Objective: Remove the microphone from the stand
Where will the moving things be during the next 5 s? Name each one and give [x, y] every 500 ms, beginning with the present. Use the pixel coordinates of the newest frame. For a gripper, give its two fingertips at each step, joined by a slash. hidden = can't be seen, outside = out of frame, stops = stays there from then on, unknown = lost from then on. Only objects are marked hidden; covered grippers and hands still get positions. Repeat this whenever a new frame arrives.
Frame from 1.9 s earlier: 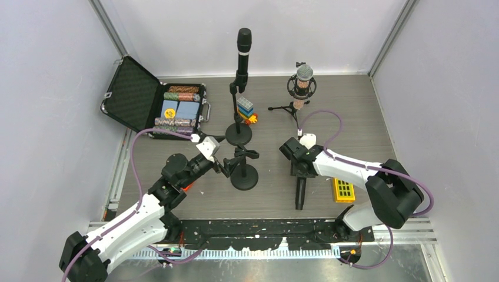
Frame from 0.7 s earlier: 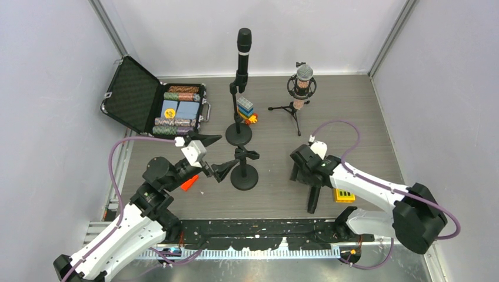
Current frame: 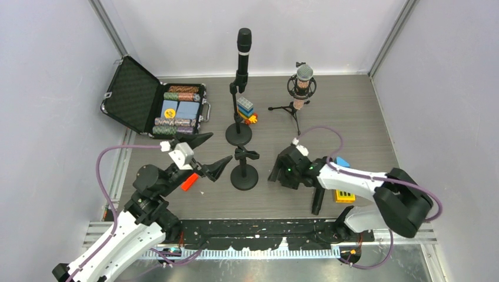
black microphone with white ring: [243, 60] [243, 60] [243, 60] [243, 60] [243, 60] [243, 60] [253, 62] [254, 66] [259, 77] [265, 92] [270, 104]
tall black round-base microphone stand: [238, 114] [238, 114] [238, 114] [238, 114] [238, 114] [238, 114] [241, 114] [245, 118] [249, 128] [253, 143] [256, 156]
short black round-base stand with clip: [245, 168] [230, 162] [212, 154] [207, 153] [202, 151] stops
robot's left gripper: [214, 133]/[232, 154] [215, 134]/[233, 155] [214, 134]/[232, 154] [222, 131]/[241, 145] [228, 114]/[249, 121] [224, 109]/[242, 113] [240, 108]/[243, 109] [243, 111]/[245, 112] [245, 119]/[247, 120] [252, 136]/[254, 137] [253, 149]/[258, 153]
robot's right gripper: [269, 179]/[282, 184] [235, 170]/[245, 177] [203, 162]/[213, 168] [241, 159]/[254, 164] [267, 160]/[279, 165] [277, 156]/[289, 162] [278, 158]/[290, 164] [278, 159]/[290, 164] [278, 159]/[290, 165] [275, 159]/[287, 165] [269, 160]/[279, 165]

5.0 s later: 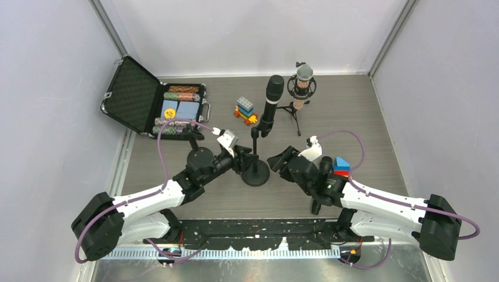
robot's left gripper: [252, 150]/[258, 155] [254, 142]/[264, 152] [259, 144]/[260, 146] [257, 152]/[259, 154] [247, 153]/[261, 160] [246, 150]/[259, 159] [252, 153]/[264, 165] [256, 157]/[264, 165] [256, 155]/[262, 161] [257, 154]/[262, 159] [259, 153]/[261, 155]
robot's right gripper: [269, 160]/[279, 166] [269, 161]/[280, 167] [262, 163]/[270, 169] [260, 160]/[264, 165] [271, 154]/[274, 161] [275, 163]/[280, 169] [265, 170]/[269, 176] [271, 165]/[273, 170] [261, 170]/[263, 174] [260, 170]/[262, 173] [256, 170]/[258, 172]

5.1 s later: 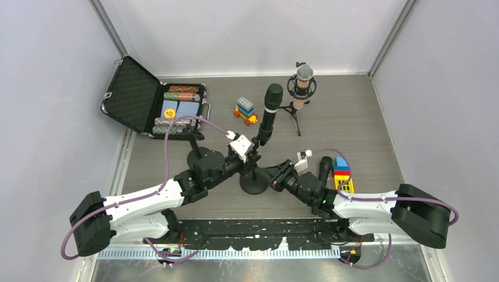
black microphone with white ring: [270, 114] [270, 113] [268, 111] [263, 110] [255, 111] stops
robot's right gripper: [256, 170]/[257, 172] [254, 170]/[254, 171] [257, 170]/[258, 170] [258, 169]/[259, 167] [259, 168]/[264, 160] [268, 162]/[280, 154] [289, 143]/[294, 153] [263, 162]/[263, 175] [262, 164]/[262, 171] stops

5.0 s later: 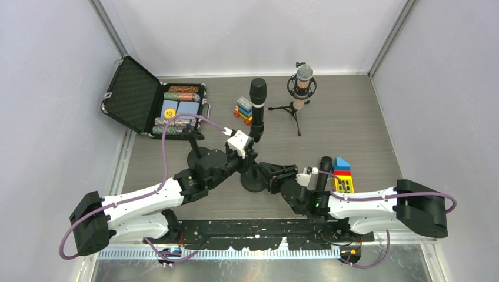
tall black round-base microphone stand: [254, 160] [254, 160] [254, 160] [254, 160] [254, 158] [253, 156] [248, 158] stops
robot's left gripper: [254, 151]/[257, 152] [254, 151]/[257, 152] [254, 151]/[257, 152] [254, 150]/[256, 152] [254, 148]/[257, 149] [252, 147]/[255, 149] [248, 147]/[250, 149] stops
robot's right gripper: [261, 163]/[260, 169] [261, 165]/[261, 168] [260, 164]/[260, 168] [259, 166]/[259, 168] [261, 160]/[262, 161] [257, 160]/[258, 160] [249, 161]/[251, 160] [245, 163]/[247, 161] [241, 172]/[251, 162] [274, 149]/[283, 150] [279, 145]/[278, 152]

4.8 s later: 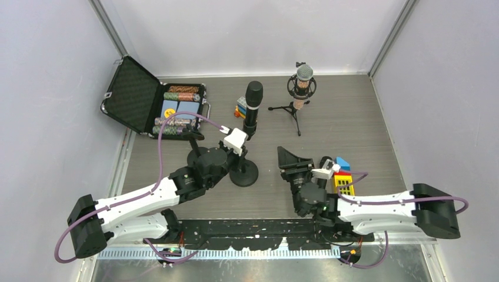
robot's right gripper: [279, 147]/[281, 151] [269, 158]/[271, 166] [257, 164]/[259, 172] [247, 161]/[248, 168] [251, 159]/[251, 164] [250, 159]/[250, 168] [244, 160]/[244, 166] [246, 161]/[246, 166] [248, 161]/[248, 166] stops

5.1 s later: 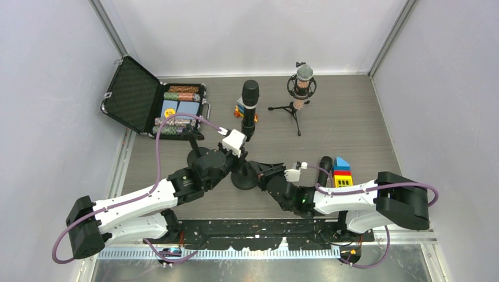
robot's right gripper: [250, 162]/[250, 164] [247, 159]/[249, 159] [248, 166]/[250, 164] [242, 162]/[253, 155] [273, 149]/[277, 152] [268, 141]/[269, 150] [270, 158]/[272, 166] [252, 164]/[252, 172] [250, 162]/[251, 170] [245, 162]/[245, 168] [245, 163]/[245, 164]

